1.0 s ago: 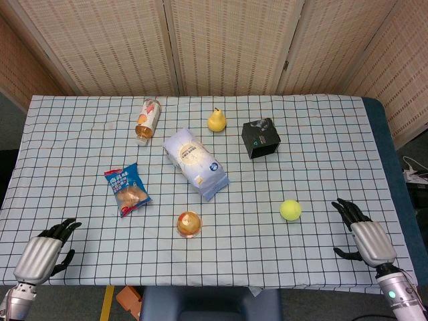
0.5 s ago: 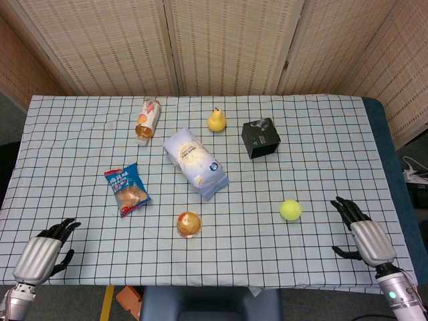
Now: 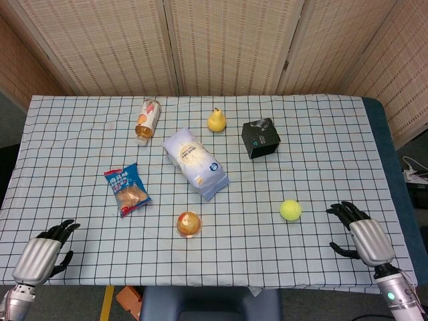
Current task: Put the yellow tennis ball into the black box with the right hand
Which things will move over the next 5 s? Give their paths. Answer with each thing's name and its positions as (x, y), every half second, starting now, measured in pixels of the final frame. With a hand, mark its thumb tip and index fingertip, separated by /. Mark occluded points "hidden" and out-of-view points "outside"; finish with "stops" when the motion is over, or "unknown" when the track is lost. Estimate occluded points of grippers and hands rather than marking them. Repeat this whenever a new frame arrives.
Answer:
yellow tennis ball: (290, 210) (290, 210) (290, 210) (290, 210) (292, 207) (290, 200) (289, 192) (288, 184) (284, 176) (280, 169) (281, 164)
right robot hand: (330, 243)/(326, 211) (336, 225)/(342, 234) (316, 231)/(323, 239) (301, 229)/(310, 236) (291, 220)/(298, 227) (286, 211)/(293, 218) (284, 203)/(292, 210) (283, 195)/(290, 201) (279, 187)/(286, 193) (275, 179)/(282, 185) (276, 174)/(283, 180)

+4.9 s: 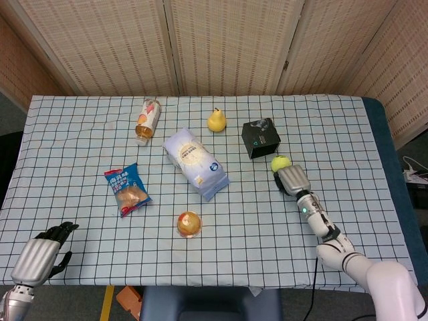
yellow tennis ball: (281, 165) (279, 161) (276, 157) (275, 155) (272, 151) hidden hidden hidden hidden hidden hidden
right robot hand: (276, 175)/(283, 181) (276, 170)/(282, 176) (272, 168)/(278, 173) (270, 165)/(276, 169) (269, 164)/(274, 168) (269, 169)/(267, 160) (269, 176)/(263, 153) (270, 176)/(263, 146) (276, 177)/(266, 150) (292, 191)/(286, 175) (332, 219)/(328, 193)

